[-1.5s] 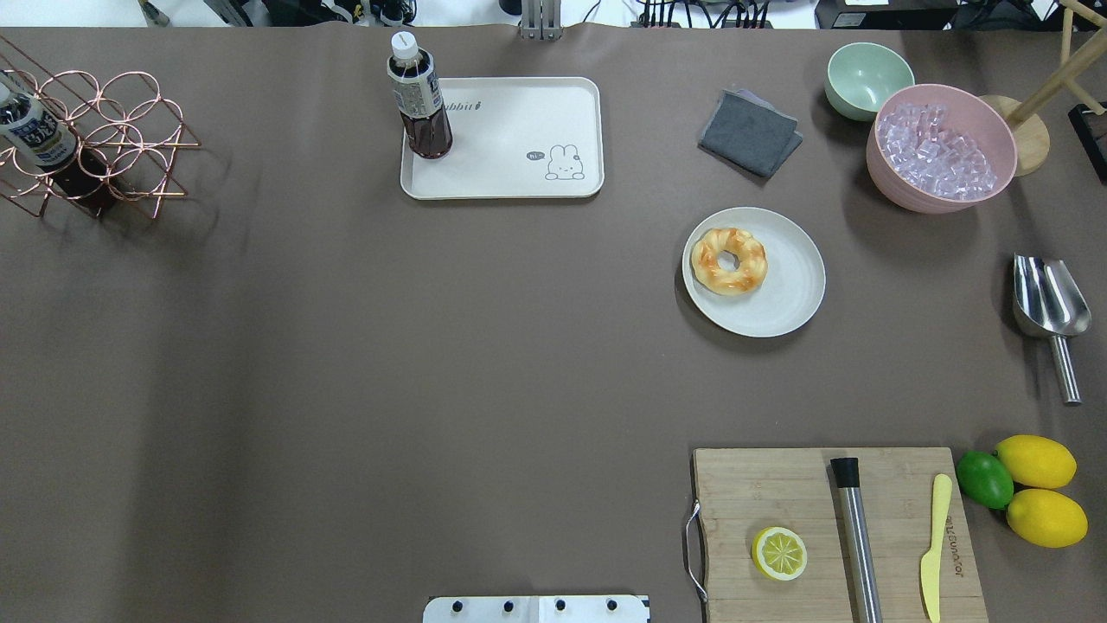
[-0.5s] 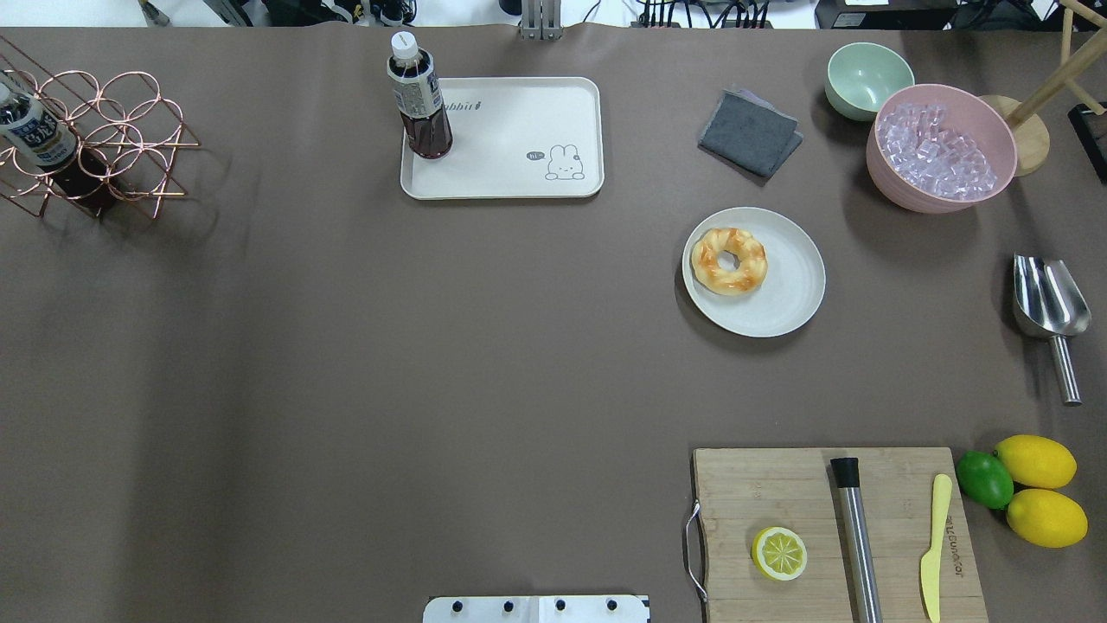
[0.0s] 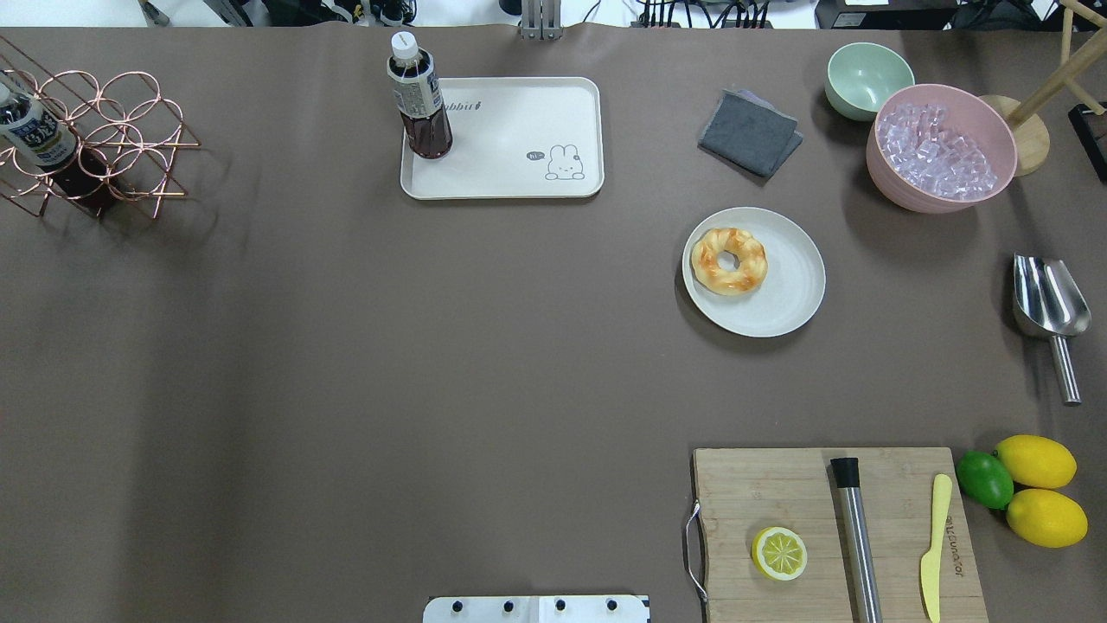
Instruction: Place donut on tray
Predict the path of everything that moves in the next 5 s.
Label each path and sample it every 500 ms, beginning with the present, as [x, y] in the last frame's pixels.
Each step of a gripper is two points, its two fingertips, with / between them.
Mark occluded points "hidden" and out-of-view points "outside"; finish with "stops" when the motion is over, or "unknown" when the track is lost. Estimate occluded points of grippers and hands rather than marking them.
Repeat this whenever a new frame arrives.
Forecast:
gripper: outside outside outside outside outside outside outside [948, 220]/[939, 247] [886, 227]/[881, 254] [825, 234]/[824, 257] [809, 235]/[810, 253]

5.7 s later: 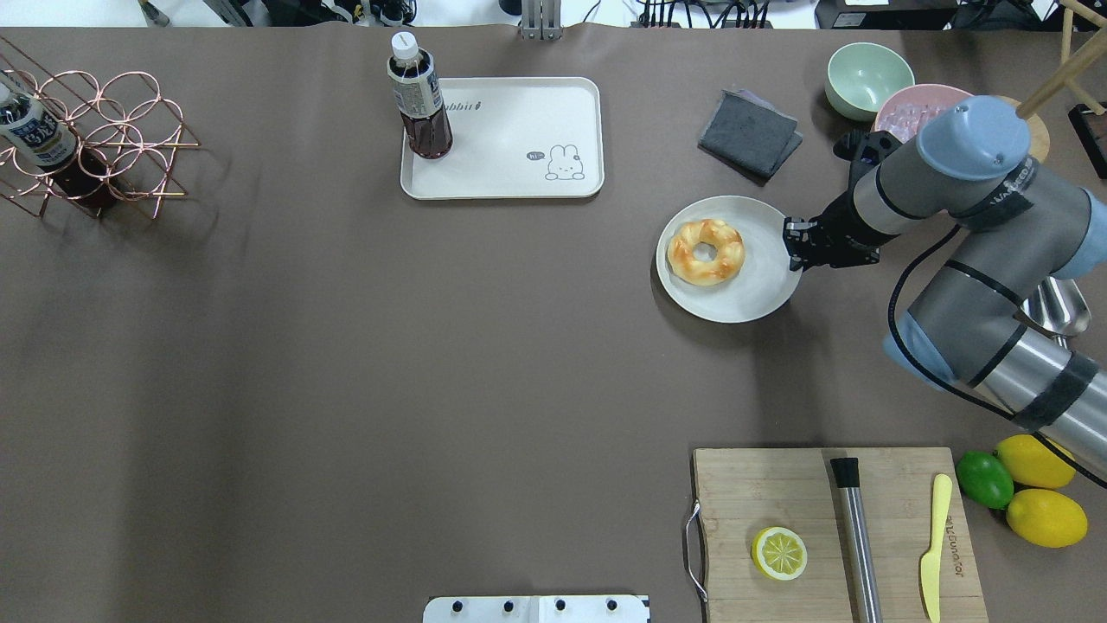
white round plate: [728, 260] [684, 207] [597, 144] [545, 120] [525, 123] [517, 131] stops
golden donut: [706, 253] [663, 200] [584, 132] [537, 105] [519, 108] [509, 116] stops
gripper: [785, 235]/[789, 247] [742, 188]/[748, 200] [642, 137]/[647, 149] [577, 120]/[582, 131] [550, 123]/[555, 134] [532, 118]/[539, 139] [571, 128]/[579, 154] [649, 148]/[656, 174] [785, 174]/[788, 201] [915, 196]/[913, 223] outside

